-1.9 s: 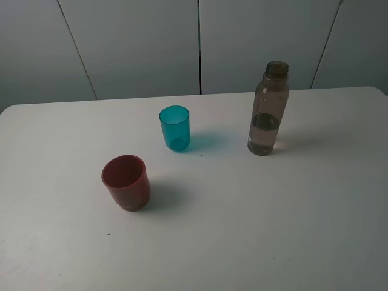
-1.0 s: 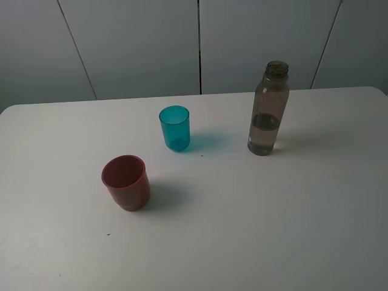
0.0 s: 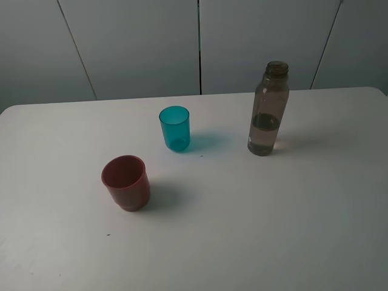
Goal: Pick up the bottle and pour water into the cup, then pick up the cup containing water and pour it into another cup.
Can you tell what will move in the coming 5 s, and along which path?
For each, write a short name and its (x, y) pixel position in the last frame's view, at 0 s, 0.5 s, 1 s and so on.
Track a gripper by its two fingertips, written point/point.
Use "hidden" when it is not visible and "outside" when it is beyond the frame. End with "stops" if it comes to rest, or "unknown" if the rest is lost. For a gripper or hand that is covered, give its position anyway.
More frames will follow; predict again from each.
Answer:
black robot gripper: outside outside (273, 79)/(303, 53) (273, 96)/(315, 75) (273, 113)/(327, 96) (266, 109)/(315, 97) (256, 109)/(303, 100) (242, 113)/(286, 105) (239, 107)/(280, 102) (242, 108)/(276, 103) (242, 106)/(275, 98)

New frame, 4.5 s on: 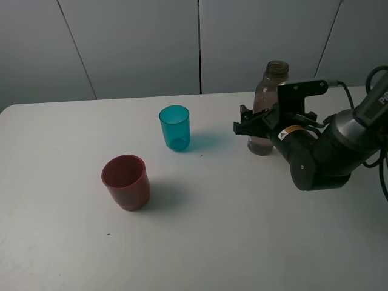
smoky translucent bottle: (268, 109) (266, 105) (264, 100) (253, 92) (234, 81) (227, 87) (226, 91) (225, 88) (224, 83) (222, 78) (221, 72)
black robot gripper: (242, 108)/(276, 103) (242, 106)/(276, 98) (243, 104)/(275, 94) (235, 100)/(262, 83) (222, 94)/(241, 67) (218, 104)/(227, 70) (220, 110)/(222, 74) (222, 106)/(219, 70) (223, 102)/(216, 66) (224, 97)/(213, 62) (223, 91)/(213, 56)

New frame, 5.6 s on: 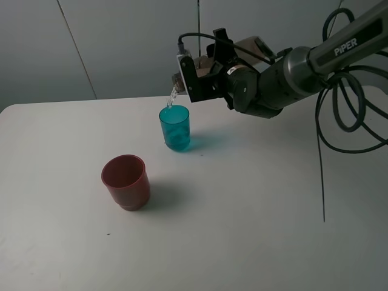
smoky translucent bottle: (220, 65) (221, 64) (219, 62) (219, 64) (219, 65) (216, 69) (212, 75) (214, 82) (238, 93) (262, 104) (280, 96)
black robot gripper: (223, 83)/(212, 49) (224, 82)/(213, 47) (224, 80)/(210, 47) (225, 81)/(209, 49) (225, 82)/(208, 50) (218, 86)/(209, 54) (208, 91)/(212, 59) (204, 97)/(219, 67) (224, 104)/(246, 81) (243, 110)/(272, 95) (259, 99)/(292, 90)

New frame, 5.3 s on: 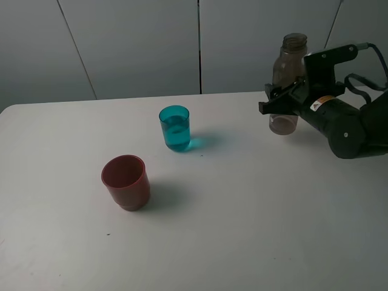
smoky translucent bottle: (288, 85) (289, 91) (287, 100) stops
black robot gripper: (267, 87)/(301, 81) (269, 91)/(302, 87) (269, 99)/(301, 95) (268, 92)/(305, 89) (270, 76)/(315, 72) (290, 17)/(347, 11) (288, 9)/(345, 6) (255, 55)/(305, 43) (223, 102)/(266, 80) (196, 132)/(233, 106) (180, 132)/(214, 110)

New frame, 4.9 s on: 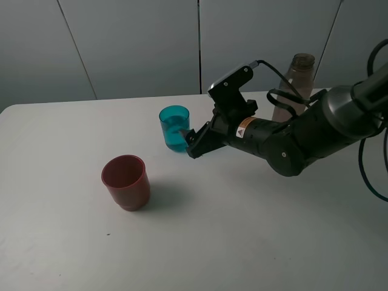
teal translucent cup: (175, 128) (175, 128) (175, 128) (175, 128) (175, 128) (175, 128) (175, 128) (176, 127) (181, 122) (192, 112) (203, 104)
black robot gripper: (181, 132)/(215, 110) (175, 134)/(209, 113) (170, 136)/(203, 117) (164, 138)/(197, 120) (160, 136)/(192, 119) (157, 135)/(189, 118) (155, 134)/(187, 118) (156, 133)/(185, 119) (163, 129)/(190, 116) (174, 121)/(202, 108) (185, 116)/(215, 101)

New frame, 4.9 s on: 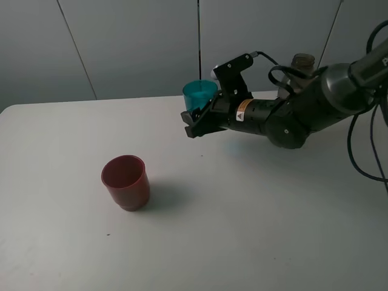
teal translucent cup: (201, 102) (216, 111) (202, 126) (187, 136) (172, 146) (162, 154) (155, 152) (148, 150) (143, 146) (139, 143) (135, 141)
black robot gripper: (182, 114)/(212, 100) (196, 126)/(229, 108) (183, 144)/(215, 119) (173, 155)/(199, 125) (164, 166)/(182, 130) (158, 174)/(168, 134) (153, 172)/(159, 132) (149, 171)/(150, 129) (148, 167)/(144, 125) (146, 162)/(137, 122) (144, 159)/(132, 120)

